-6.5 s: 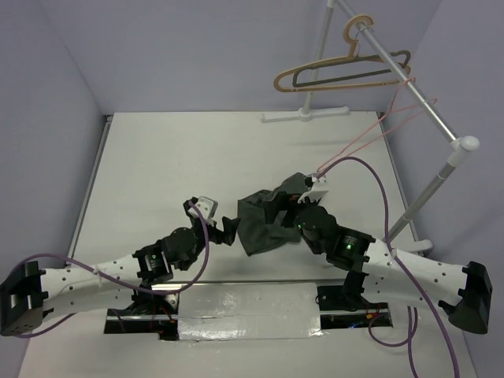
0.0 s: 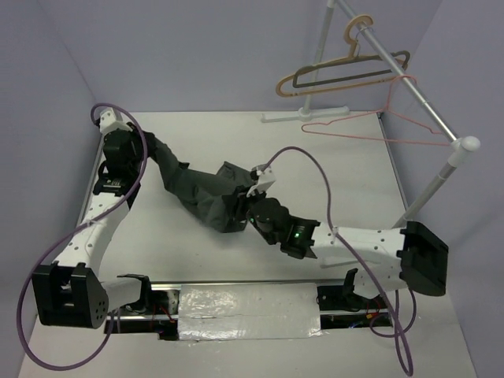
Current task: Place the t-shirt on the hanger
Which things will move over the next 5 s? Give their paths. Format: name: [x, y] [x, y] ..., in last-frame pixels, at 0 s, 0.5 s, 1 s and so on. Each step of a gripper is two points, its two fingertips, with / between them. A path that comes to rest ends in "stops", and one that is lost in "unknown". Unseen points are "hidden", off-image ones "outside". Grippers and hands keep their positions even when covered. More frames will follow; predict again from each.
robot's left gripper: [148, 136]/[152, 133] [155, 156]/[173, 147] [205, 214]/[223, 214] [202, 225]/[202, 225] [183, 224]/[183, 224] [178, 222]/[178, 222] [185, 195]/[185, 195] [197, 203]/[214, 200] [213, 203]/[229, 200] [211, 206]/[218, 205] [205, 209]/[211, 207]
robot's right gripper: [223, 194]/[232, 192] [230, 192]/[247, 191] [249, 203]/[260, 202] [241, 206]/[252, 205] [232, 202]/[243, 200] [252, 197]/[252, 197] [255, 218]/[255, 218] [244, 222]/[244, 222] stops

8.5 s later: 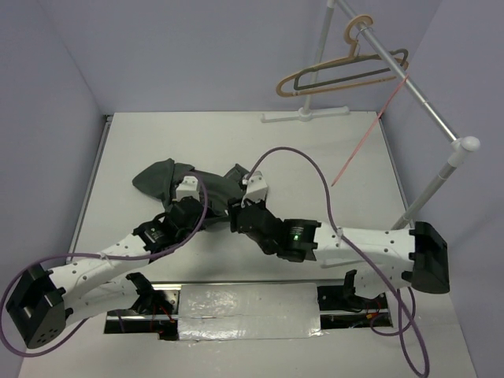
pink wire hanger: [378, 124] [378, 126] [380, 126] [378, 126] [382, 128] [375, 119] [359, 119] [319, 148] [264, 193] [243, 212] [240, 219]
robot's left gripper: [200, 211]/[200, 211] [201, 209]/[201, 209] [202, 210]/[202, 210] [202, 211]/[202, 211] [202, 211]/[202, 211] [202, 211]/[202, 211] [202, 211]/[202, 211] [201, 210]/[201, 210] [192, 208]/[192, 208] [184, 195]/[184, 195] [175, 193]/[175, 193]
robot's right gripper: [230, 209]/[245, 204] [300, 140]/[321, 145] [341, 135]/[362, 144] [340, 144]/[360, 153] [342, 145]/[358, 152] [350, 145]/[350, 145] [348, 144]/[348, 144] [323, 172]/[323, 172] [284, 226]/[284, 226] [267, 244]/[267, 244] [271, 245]/[271, 245]

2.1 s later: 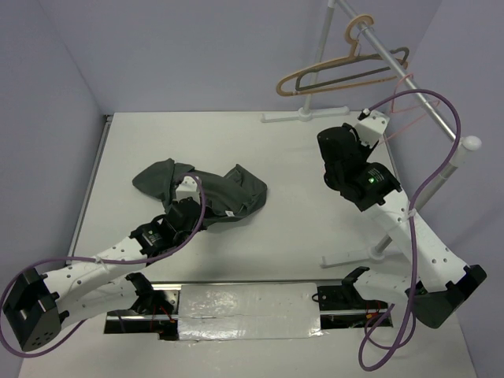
pink wire hanger: [383, 128] [373, 118] [356, 120] [314, 152] [257, 199] [241, 214] [240, 220] [237, 223] [234, 225] [227, 222] [222, 212]
robot's left gripper: [202, 211]/[202, 211] [202, 211]/[202, 211] [202, 211]/[202, 211] [199, 210]/[199, 210] [192, 206]/[192, 206] [183, 195]/[183, 195] [175, 192]/[175, 192] [176, 193]/[176, 193] [183, 193]/[183, 193] [184, 179]/[184, 179] [196, 182]/[196, 182]
robot's right gripper: [344, 145]/[356, 151] [350, 144]/[350, 144] [346, 146]/[346, 146] [316, 179]/[316, 179] [279, 229]/[279, 229] [267, 244]/[267, 244] [271, 247]/[271, 247] [268, 254]/[268, 254] [263, 252]/[263, 252] [252, 249]/[252, 249] [239, 238]/[239, 238]

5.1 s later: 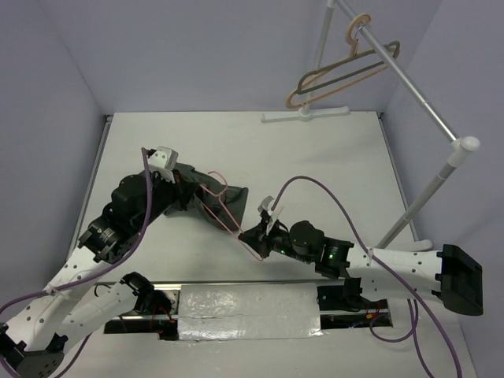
dark grey t-shirt: [197, 195] [191, 184] [192, 187] [193, 201] [194, 212] [190, 218] [187, 219] [187, 221] [189, 219] [199, 216] [217, 216]
pink wire hanger: [221, 210] [228, 207] [238, 215] [233, 220] [225, 225] [224, 212] [227, 198] [226, 197] [223, 197] [223, 200] [232, 207]
robot's left gripper: [198, 183]/[198, 183] [188, 162]/[208, 178] [188, 157]/[200, 180] [208, 189]/[210, 215] [211, 216]/[211, 216] [207, 204]/[207, 204] [207, 193]/[207, 193] [208, 194]/[208, 194] [207, 194]/[207, 194] [203, 201]/[203, 201] [208, 205]/[208, 205]
robot's right gripper: [239, 235]/[239, 235] [238, 223]/[238, 223] [248, 237]/[248, 237] [248, 242]/[248, 242] [248, 243]/[248, 243] [257, 217]/[267, 209] [249, 215]/[260, 213] [240, 220]/[249, 220] [241, 222]/[241, 222] [284, 189]/[284, 189] [291, 178]/[291, 178]

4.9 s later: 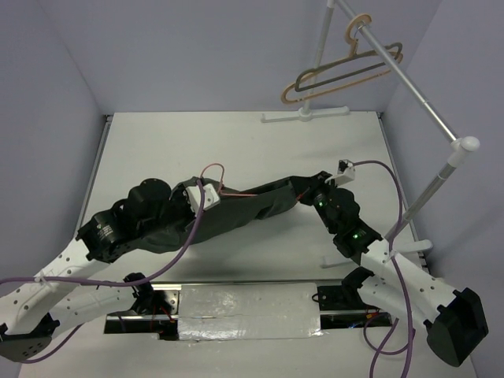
dark grey t-shirt: [211, 214] [232, 220] [249, 228] [260, 236] [271, 230] [277, 235] [277, 230] [269, 230] [273, 228] [267, 230] [261, 234]
pink wire hanger: [228, 204] [241, 214] [252, 226] [257, 231] [275, 217] [272, 214] [268, 210] [270, 209] [268, 209] [257, 215] [251, 223]
robot's left gripper: [206, 205]/[206, 205] [231, 208]/[231, 208] [242, 227]/[242, 227] [246, 231]/[246, 231] [232, 209]/[237, 220] [227, 191]/[237, 206] [240, 193]/[247, 207] [242, 200]/[245, 208] [253, 207]/[253, 207] [242, 213]/[242, 213] [234, 223]/[234, 223]
robot's right gripper: [294, 177]/[294, 177] [264, 183]/[264, 183] [257, 209]/[268, 198] [238, 200]/[239, 199] [260, 182]/[260, 182] [257, 181]/[257, 181] [255, 174]/[255, 174] [258, 175]/[258, 175] [255, 175]/[255, 175] [262, 192]/[274, 175] [278, 226]/[285, 201]

